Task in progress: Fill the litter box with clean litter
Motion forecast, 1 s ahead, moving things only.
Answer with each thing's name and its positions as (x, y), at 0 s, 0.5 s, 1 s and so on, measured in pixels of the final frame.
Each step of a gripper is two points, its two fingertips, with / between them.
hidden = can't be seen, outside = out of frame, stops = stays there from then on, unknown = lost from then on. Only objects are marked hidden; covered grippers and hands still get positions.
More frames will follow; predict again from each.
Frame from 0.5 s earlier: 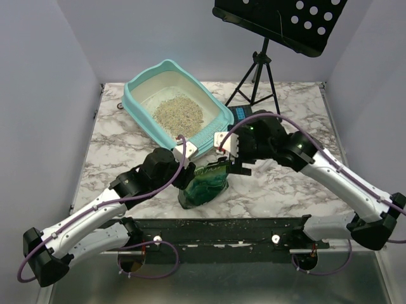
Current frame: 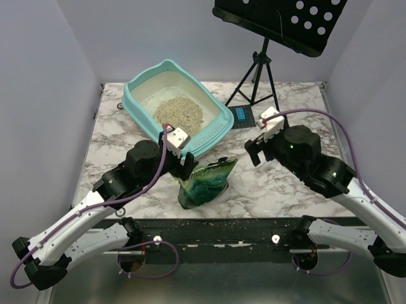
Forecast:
robot's left gripper: (183, 147)/(198, 160) (171, 129)/(194, 140) (173, 127)/(196, 137)
robot's right gripper: (246, 144)/(267, 128) (254, 133)/(279, 128) (255, 133)/(280, 129)

